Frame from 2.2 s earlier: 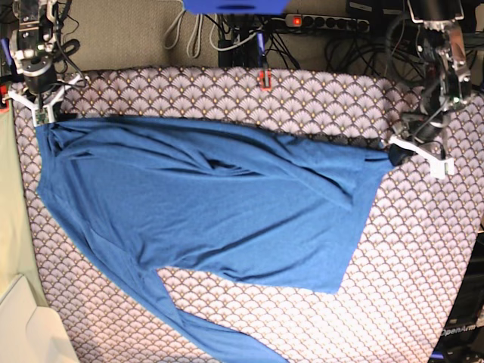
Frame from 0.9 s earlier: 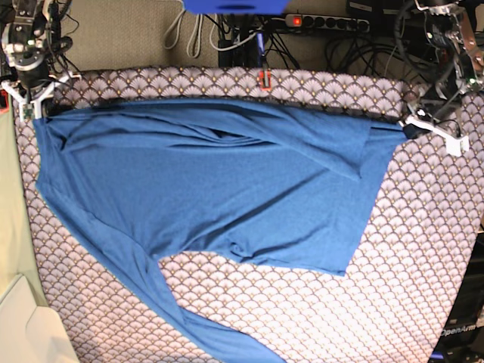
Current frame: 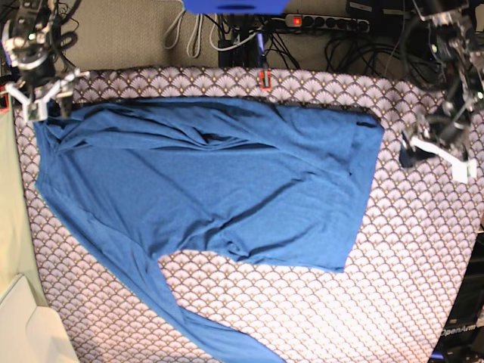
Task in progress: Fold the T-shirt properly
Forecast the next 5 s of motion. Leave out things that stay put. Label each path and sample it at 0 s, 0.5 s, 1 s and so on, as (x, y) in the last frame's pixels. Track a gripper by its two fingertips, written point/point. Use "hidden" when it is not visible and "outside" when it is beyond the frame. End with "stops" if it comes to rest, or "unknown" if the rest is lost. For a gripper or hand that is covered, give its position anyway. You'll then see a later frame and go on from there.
robot's left gripper: (422, 161)/(402, 168) (416, 230)/(398, 242) (366, 263)/(340, 274) (348, 256)/(322, 264) (358, 250)/(333, 260) (353, 250)/(344, 254) (347, 252)/(346, 252) (350, 252)/(349, 252) (354, 249)/(353, 249) (369, 252)/(368, 252) (362, 264)/(361, 265)
robot's right gripper: (68, 117)/(46, 121) (50, 175)/(27, 180) (62, 230)/(33, 233) (64, 233)/(36, 237) (61, 233)/(33, 238) (61, 233)/(33, 238) (60, 225)/(32, 230) (61, 228)/(33, 232) (63, 233)/(34, 237) (75, 243)/(48, 246) (80, 240)/(53, 242)

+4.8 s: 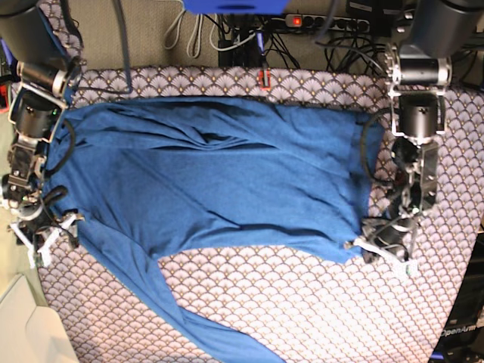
robot's left gripper: (365, 262)/(364, 262) (368, 265)/(357, 268) (365, 257)/(353, 261) (354, 254)/(342, 258) (343, 252)/(330, 255) (345, 251)/(328, 255) (334, 251)/(333, 251) (323, 266)/(322, 266) (371, 253)/(352, 258) (364, 244)/(338, 253) (348, 248)/(339, 251)
robot's right gripper: (77, 245)/(49, 248) (77, 238)/(50, 240) (87, 248)/(62, 250) (102, 246)/(75, 250) stops

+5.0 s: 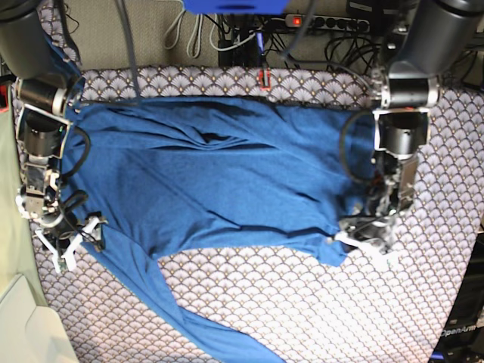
blue long-sleeved T-shirt: (202, 188) (202, 188) (202, 188) (202, 188) (202, 188) (201, 188) (201, 184) (200, 181) (199, 177) (197, 172) (195, 168)
robot's left gripper: (352, 247)/(342, 250) (345, 249)/(344, 249) (345, 248)/(343, 248) (345, 248)/(344, 248) (345, 248)/(344, 249) (347, 260)/(346, 261) (342, 254)/(341, 254) (363, 244)/(361, 244) (364, 222)/(363, 223) (374, 215)/(374, 215) (373, 190)/(372, 190)
robot's right gripper: (103, 247)/(77, 251) (87, 247)/(61, 249) (89, 228)/(63, 231) (90, 224)/(66, 225) (81, 227)/(79, 227) (72, 228)/(71, 228) (69, 226)/(68, 226) (60, 220)/(58, 221) (57, 201)/(56, 201) (49, 183)/(48, 183) (52, 165)/(50, 165)

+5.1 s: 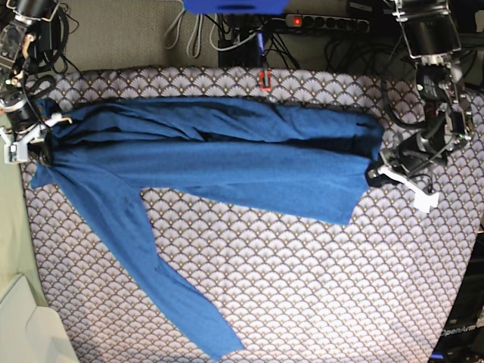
robot's left gripper: (370, 184)/(369, 184) (376, 194)/(375, 194) (379, 202)/(378, 202) (384, 220)/(383, 220) (369, 196)/(368, 197) (367, 182)/(366, 182) (365, 161)/(364, 161) (366, 163)/(364, 164) (375, 160)/(358, 171) (378, 177)/(361, 189) (385, 191)/(368, 203)
robot's right gripper: (52, 164)/(50, 164) (45, 157)/(44, 157) (45, 160)/(44, 160) (46, 160)/(44, 160) (46, 159)/(45, 159) (47, 147)/(46, 147) (52, 140)/(50, 140) (52, 140)/(51, 140) (61, 129)/(42, 130) (28, 143)/(11, 140) (98, 232)/(74, 235)

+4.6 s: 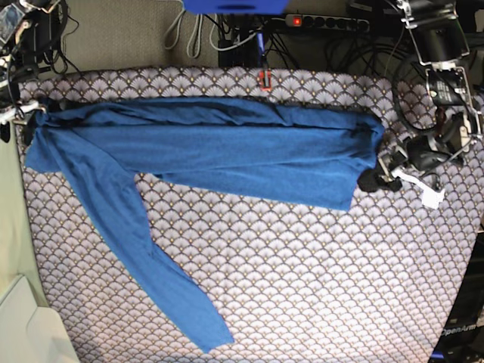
blue long-sleeved T-shirt: (192, 161) (192, 161) (192, 161) (192, 161) (194, 161) (195, 160) (202, 157) (206, 155) stops
robot's left gripper: (378, 176)/(361, 187) (387, 193)/(371, 206) (394, 203)/(378, 216) (397, 201)/(380, 214) (397, 201)/(380, 214) (396, 198)/(380, 211) (395, 199)/(379, 212) (395, 195)/(379, 208) (395, 194)/(379, 207) (395, 195)/(378, 208) (387, 213)/(370, 225)
robot's right gripper: (33, 149)/(14, 146) (105, 236)/(81, 239) (123, 247)/(102, 248) (122, 238)/(100, 237) (110, 237)/(109, 237) (119, 223)/(118, 223) (160, 198)/(159, 199) (195, 156)/(193, 157) (194, 142)/(192, 143) (197, 138)/(196, 138) (201, 125)/(181, 137)

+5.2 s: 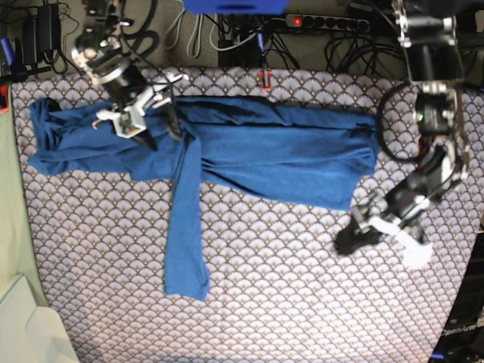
robot's left gripper: (354, 246)/(332, 252) (247, 286)/(216, 285) (181, 269)/(151, 257) (193, 259)/(164, 252) (212, 272)/(184, 273) (307, 264)/(280, 266) (309, 255)/(282, 256) (320, 253)/(294, 255) (320, 244)/(294, 247) (321, 245)/(295, 248) (328, 254)/(303, 258)
robot's right gripper: (181, 137)/(160, 147) (172, 148)/(150, 158) (174, 145)/(152, 155) (181, 145)/(159, 155) (179, 172)/(157, 184) (174, 227)/(154, 236) (179, 230)/(162, 235) (183, 224)/(165, 228) (192, 229)/(191, 230) (238, 208)/(237, 208) (249, 201)/(247, 202)

